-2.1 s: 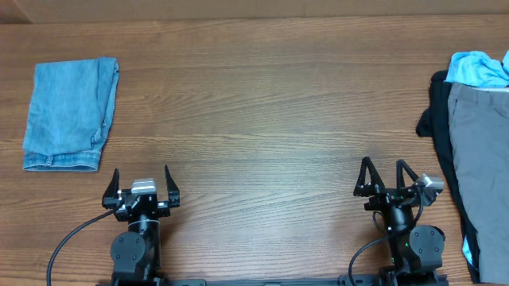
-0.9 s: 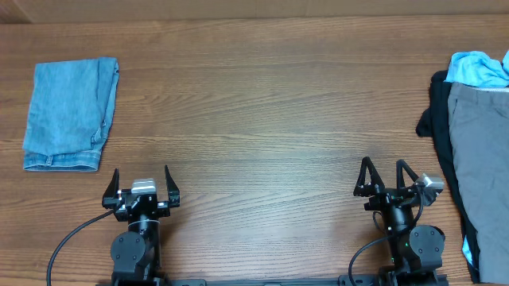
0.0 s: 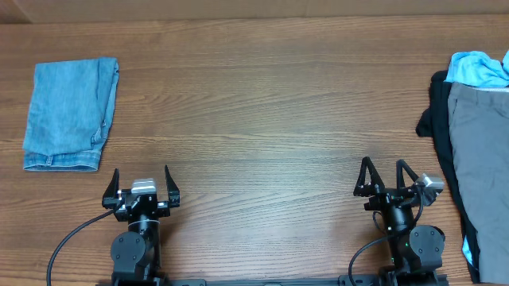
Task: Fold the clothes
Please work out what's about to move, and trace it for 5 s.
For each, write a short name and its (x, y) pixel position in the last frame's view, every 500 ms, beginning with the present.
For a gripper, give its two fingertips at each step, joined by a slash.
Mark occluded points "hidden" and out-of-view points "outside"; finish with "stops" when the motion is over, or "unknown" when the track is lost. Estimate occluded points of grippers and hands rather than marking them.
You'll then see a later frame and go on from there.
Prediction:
robot's right gripper: (363, 155)/(396, 159) (363, 154)/(396, 156) (461, 129)/outside (448, 96)/(507, 117) (457, 86)/(501, 113) (461, 70)/(503, 94) (461, 71)/(488, 88) (449, 79)/(472, 93) (439, 93)/(463, 107) (445, 93)/(470, 111) (448, 91)/(475, 113)

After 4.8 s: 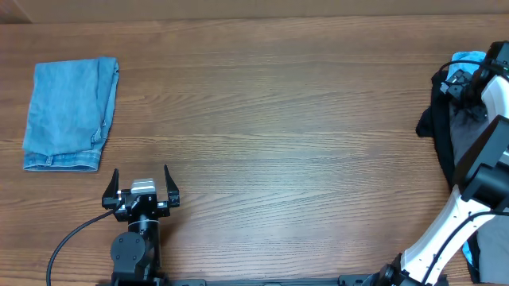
grey shorts: (488, 171) (488, 171) (488, 171) (488, 171) (498, 169) (435, 151) (352, 129) (312, 118) (295, 127) (275, 137) (272, 141)
robot's right gripper: (449, 93)/(473, 112) (447, 88)/(473, 110) (449, 85)/(476, 108) (462, 98)/(472, 106) (489, 83)/(489, 83) (487, 27)/(487, 27) (283, 44)/(283, 44) (214, 100)/(215, 100) (199, 112)/(199, 112) (172, 136)/(200, 114) (271, 95)/(312, 85)

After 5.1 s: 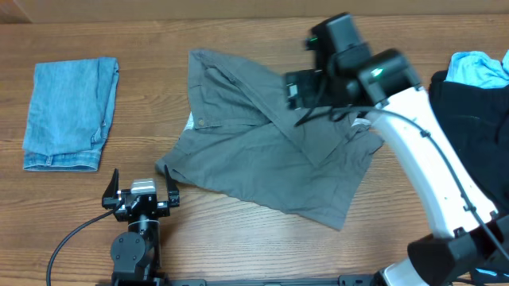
grey shorts: (272, 141) (272, 141) (272, 141) (272, 141) (272, 141) (272, 141) (272, 141) (272, 142) (271, 143) (275, 147) (282, 152)
robot's left gripper: (118, 171)/(163, 167) (118, 171)/(163, 167) (117, 158)/(169, 163) (152, 127)/(197, 144) (184, 124)/(217, 130) (169, 136)/(205, 138) (159, 134)/(196, 136) (163, 127)/(200, 129) (164, 125)/(201, 127) stops
robot's right gripper: (296, 95)/(336, 90) (365, 87)/(406, 97) (365, 87)/(407, 98) (365, 88)/(407, 98) (366, 88)/(407, 98) (359, 106)/(373, 111) (345, 166)/(345, 166) (334, 188)/(334, 188) (335, 188)/(335, 188) (349, 201)/(349, 201) (364, 199)/(365, 199)

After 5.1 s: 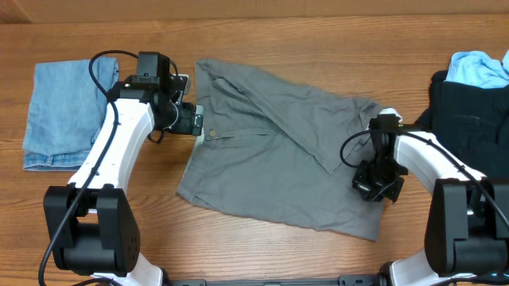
grey shorts: (282, 153) (282, 153) (282, 153) (282, 153) (282, 153) (282, 153) (282, 153) (280, 153) (273, 153) stops
robot's left gripper: (167, 123)/(200, 125) (184, 137)/(212, 135) (198, 132)/(216, 129) (204, 132)/(221, 131) (199, 135)/(218, 134) (202, 138)/(218, 137) (210, 140)/(211, 140) (206, 136)/(206, 136) (194, 137)/(194, 137) (176, 142)/(193, 142) (165, 98)/(203, 94)

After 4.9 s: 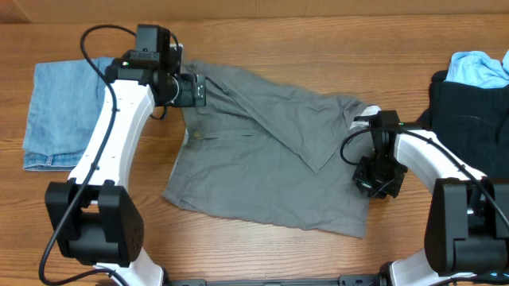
robot's left gripper: (164, 98)/(202, 95) (186, 120)/(215, 115) (180, 110)/(215, 104) (137, 120)/(167, 98) (133, 122)/(162, 97) stops
robot's right gripper: (363, 190)/(369, 193) (365, 191)/(367, 192) (351, 143)/(355, 143) (298, 141)/(328, 130) (310, 159)/(329, 154) (316, 159)/(331, 163) (314, 158)/(328, 165) (315, 158)/(329, 166) (316, 161)/(329, 170) (315, 159)/(330, 169) (315, 155)/(324, 162)

